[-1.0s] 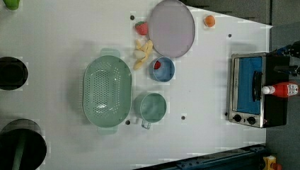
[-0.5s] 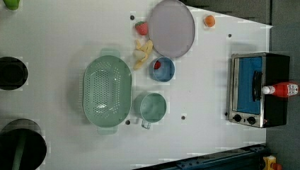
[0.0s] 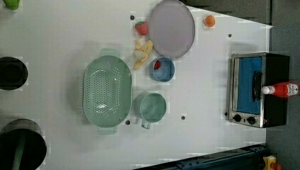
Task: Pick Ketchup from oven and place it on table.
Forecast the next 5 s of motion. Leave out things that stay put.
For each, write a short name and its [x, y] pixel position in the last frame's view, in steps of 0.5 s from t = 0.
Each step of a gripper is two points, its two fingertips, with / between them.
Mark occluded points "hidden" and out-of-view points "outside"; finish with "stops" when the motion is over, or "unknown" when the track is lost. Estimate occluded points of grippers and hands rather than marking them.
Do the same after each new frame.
red ketchup bottle: [282, 90] [282, 90] [282, 90] [283, 90] [283, 91] [281, 90] [288, 88] hidden hidden [210, 90] [200, 94]
black robot gripper: outside [291, 89]/[299, 108] outside [287, 84]/[287, 103] [288, 81]/[287, 103] [286, 83]/[285, 99] [292, 80]/[290, 96] outside outside [203, 78]/[218, 92] [194, 84]/[208, 96]

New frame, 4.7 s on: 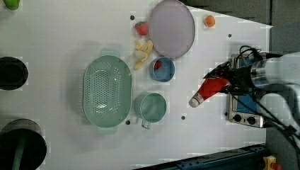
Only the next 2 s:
red ketchup bottle: [210, 90] [193, 97] [187, 98] stops
black robot gripper: [203, 78]/[218, 92] [187, 88]/[200, 100] [195, 78]/[206, 93] [204, 69]/[215, 86] outside

